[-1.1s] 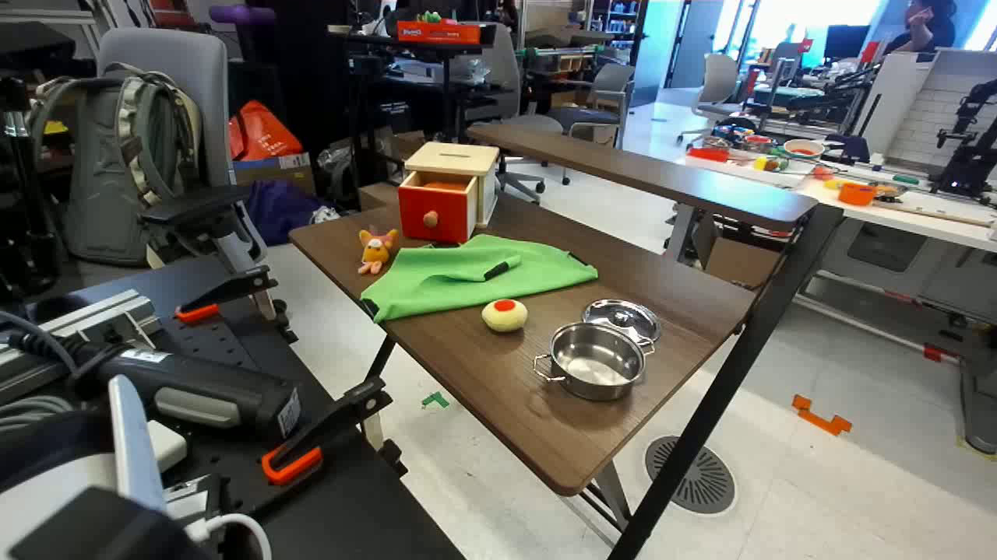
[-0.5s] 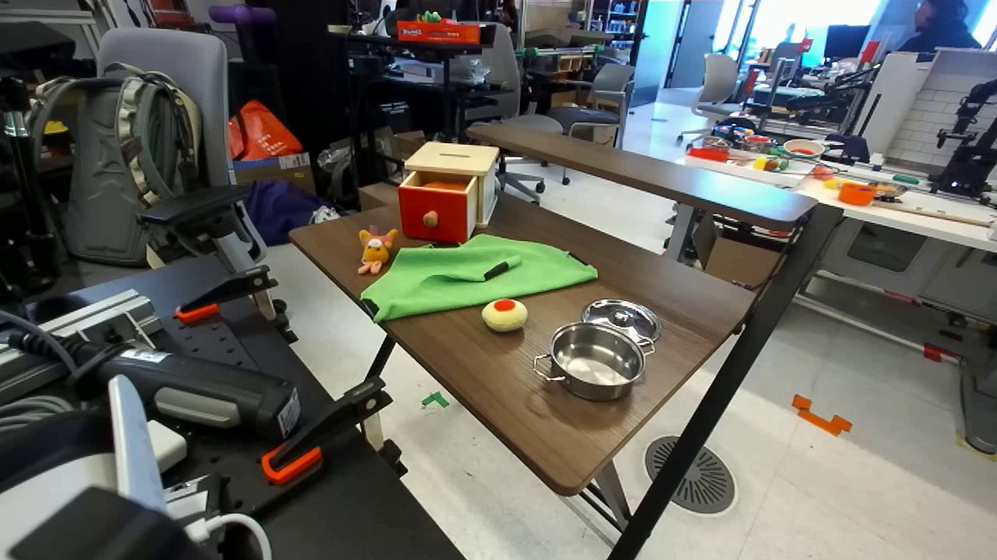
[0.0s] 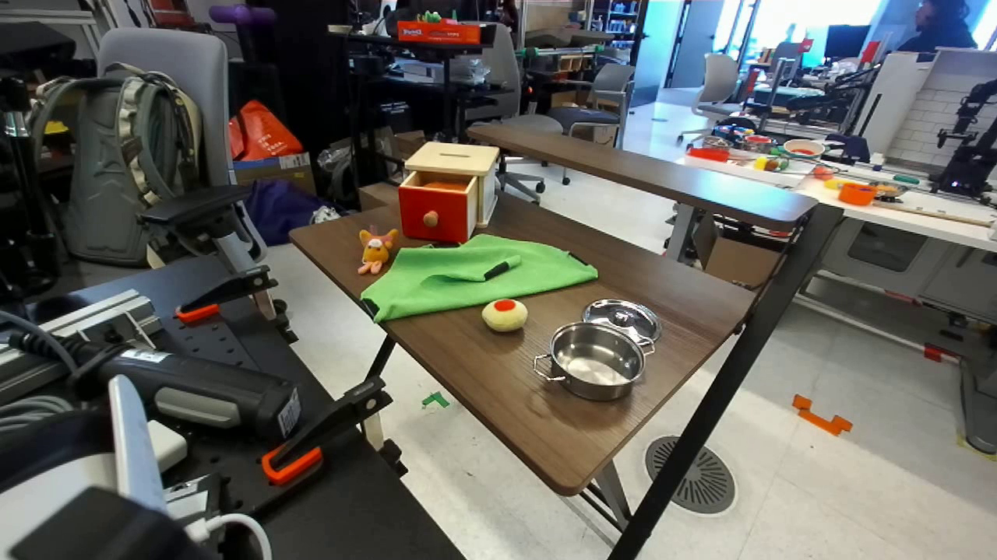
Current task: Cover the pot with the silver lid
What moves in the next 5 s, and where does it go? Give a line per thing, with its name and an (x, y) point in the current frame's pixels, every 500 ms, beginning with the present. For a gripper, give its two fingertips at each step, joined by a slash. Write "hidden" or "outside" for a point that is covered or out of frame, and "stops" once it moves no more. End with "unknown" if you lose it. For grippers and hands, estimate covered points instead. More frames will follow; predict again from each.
gripper: outside outside (435, 43)/(405, 21) (447, 130)/(422, 101) (487, 126)/(456, 98) (588, 139)/(555, 112) (626, 229)/(591, 199) (637, 291)/(602, 258) (634, 313)/(599, 280) (633, 323)/(598, 289) (635, 330)/(600, 297)

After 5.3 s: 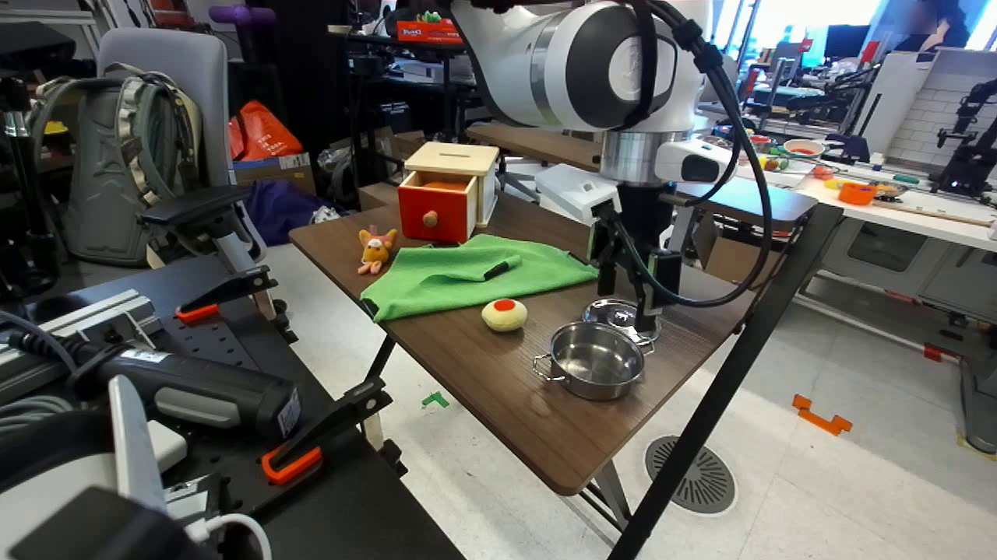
silver pot lid: (620, 322) (620, 322) (623, 321) (624, 314) (597, 296) (577, 301) (585, 321) (595, 336) (601, 348) stops
gripper: (641, 331)/(606, 298) (637, 334)/(614, 312) (629, 324)/(620, 316) (638, 315)/(628, 307) (613, 293)/(602, 285) (581, 302)/(571, 292) (591, 325)/(582, 315) (600, 337)/(592, 327) (611, 351)/(603, 340) (612, 360)/(604, 349) (623, 370)/(600, 339)

